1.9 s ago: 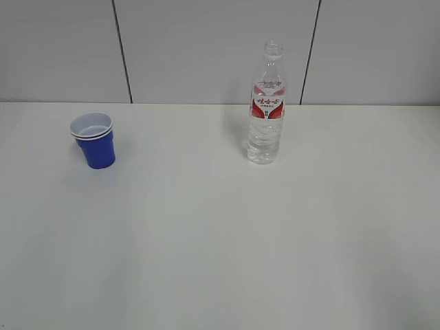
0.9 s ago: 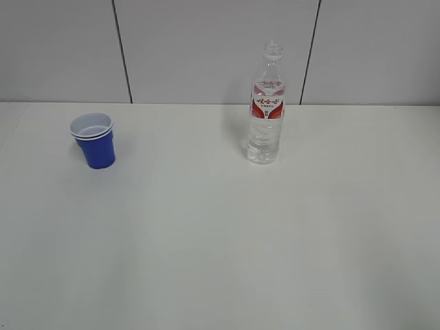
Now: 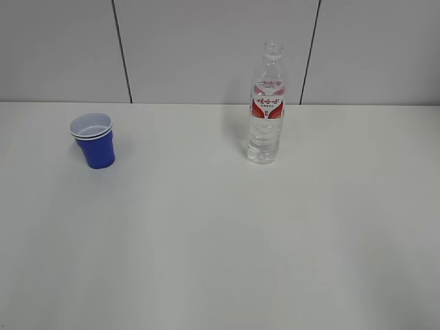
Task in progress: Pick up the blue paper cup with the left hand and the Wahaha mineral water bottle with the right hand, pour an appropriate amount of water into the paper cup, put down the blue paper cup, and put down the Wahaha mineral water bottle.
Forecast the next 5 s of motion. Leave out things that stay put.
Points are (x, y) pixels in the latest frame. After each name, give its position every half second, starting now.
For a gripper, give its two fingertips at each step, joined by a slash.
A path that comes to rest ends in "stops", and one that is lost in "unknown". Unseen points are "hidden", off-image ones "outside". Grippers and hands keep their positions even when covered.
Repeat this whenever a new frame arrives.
robot's left gripper: outside outside outside outside/(17, 150) (24, 153)/(63, 161) (47, 153)/(86, 160) (62, 157)/(98, 162) (74, 153)/(108, 158) (81, 152)/(113, 158) (86, 144)/(118, 149) (86, 135)/(118, 139)

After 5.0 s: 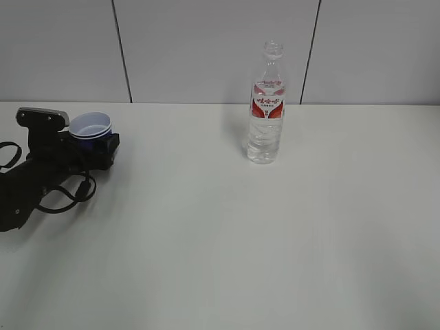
blue paper cup: (93, 140) (97, 138) (95, 127) (110, 144) (112, 149) (111, 150) (109, 151) stops
robot's left gripper: (86, 135)/(118, 139) (93, 132)/(120, 136) (94, 122)/(121, 128) (114, 139)/(141, 149) (111, 141)/(138, 151) stops
robot's right gripper: outside outside outside outside outside (436, 24)/outside (335, 108)/(373, 97) (272, 125)/(307, 115) (255, 121)/(291, 116) (256, 121)/(297, 116) (255, 123)/(294, 118)

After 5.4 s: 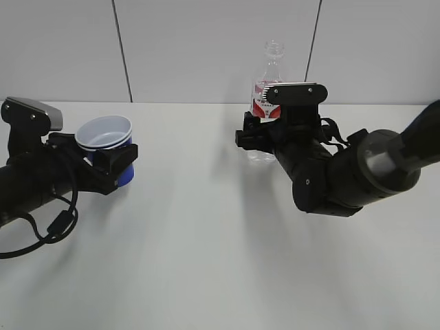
blue paper cup: (107, 150) (107, 150) (107, 150) (107, 150) (108, 150) (115, 155) (132, 164) (159, 177) (165, 183) (165, 186) (167, 190)
clear water bottle with red label: (267, 107) (266, 106) (266, 106) (265, 106) (265, 107) (273, 99) (272, 103) (258, 123) (251, 136) (249, 138) (249, 140)
robot's left gripper: (108, 142)/(135, 151) (108, 142)/(135, 151) (108, 142)/(135, 151) (108, 142)/(135, 151) (108, 142)/(135, 151) (112, 144)/(139, 155) (145, 158)/(169, 174) (164, 168)/(187, 187) (169, 173)/(190, 194) (169, 177)/(190, 198) (171, 179)/(192, 202)
robot's right gripper: (251, 118)/(290, 114) (247, 117)/(284, 114) (247, 113)/(282, 111) (247, 112)/(276, 110) (249, 111)/(275, 109) (258, 103)/(286, 99) (251, 109)/(282, 98) (236, 138)/(263, 120) (233, 151)/(257, 128) (236, 155)/(255, 127) (249, 153)/(262, 122)

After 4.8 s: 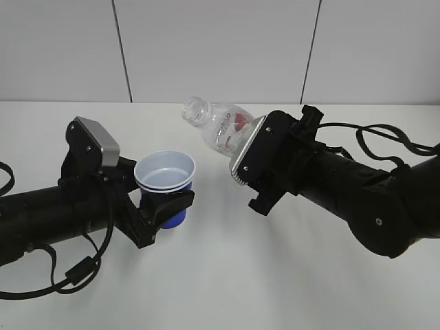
blue paper cup: (166, 188) (168, 193) (171, 197) (172, 197) (172, 197) (171, 198) (170, 201) (171, 204) (171, 205) stops
clear water bottle with red label: (248, 140) (251, 140) (254, 136) (255, 133) (256, 131) (255, 130) stops
robot's left gripper: (169, 177)/(190, 199) (172, 182)/(193, 205) (175, 185)/(195, 209) (176, 187)/(196, 212) (176, 186)/(195, 211) (175, 185)/(195, 209) (173, 190)/(192, 214) (174, 192)/(193, 217) (175, 194)/(194, 219) stops
robot's right gripper: (241, 155)/(257, 125) (253, 151)/(265, 120) (257, 144)/(266, 111) (258, 138)/(266, 105) (259, 133)/(265, 100) (259, 132)/(262, 100) (258, 132)/(260, 100) (258, 131)/(259, 99) (259, 127)/(259, 95) stops

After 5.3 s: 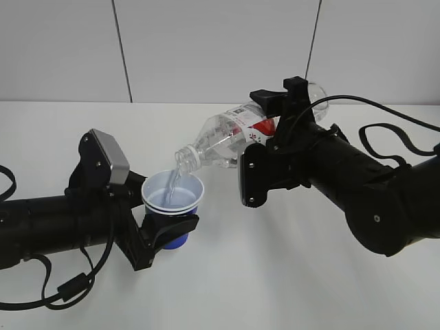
blue paper cup: (173, 208) (173, 209) (173, 209) (173, 209) (170, 205) (163, 186) (140, 163) (129, 159) (131, 163) (129, 162) (128, 160)
clear water bottle with red label: (253, 127) (252, 127) (252, 127) (251, 125) (251, 127) (257, 117) (253, 112) (248, 109) stops
robot's left gripper: (176, 196)/(194, 222) (177, 197)/(195, 223) (177, 197)/(195, 224) (176, 197)/(194, 224) (173, 194)/(192, 219) (168, 176)/(190, 196) (140, 155)/(167, 167) (124, 154)/(153, 162) (131, 160)/(158, 167) (124, 156)/(151, 162) (125, 156)/(152, 162)
robot's right gripper: (258, 125)/(257, 94) (258, 125)/(256, 94) (258, 125)/(256, 94) (257, 124)/(257, 92) (250, 134)/(260, 102) (247, 126)/(269, 98) (236, 124)/(263, 102) (224, 126)/(252, 106) stops

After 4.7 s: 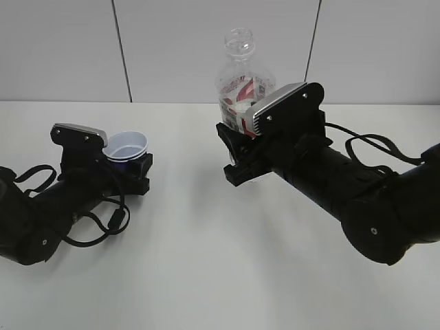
clear water bottle with red label: (247, 108) (247, 108) (247, 108) (247, 108) (247, 108) (248, 106) (247, 96) (245, 89) (245, 99) (247, 108) (249, 114)
robot's left gripper: (124, 157)/(151, 162) (125, 156)/(152, 162) (123, 157)/(154, 163) (122, 156)/(155, 163) (118, 167)/(152, 174) (102, 186)/(138, 194) (63, 184)/(104, 195) (46, 152)/(89, 164) (21, 138)/(65, 150) stops
robot's right gripper: (224, 126)/(252, 107) (224, 126)/(252, 107) (224, 126)/(252, 107) (224, 126)/(252, 107) (224, 126)/(252, 107) (224, 126)/(252, 107) (227, 95)/(257, 80) (223, 103)/(251, 93) (231, 109)/(257, 101) (231, 118)/(257, 111) (230, 121)/(258, 113)

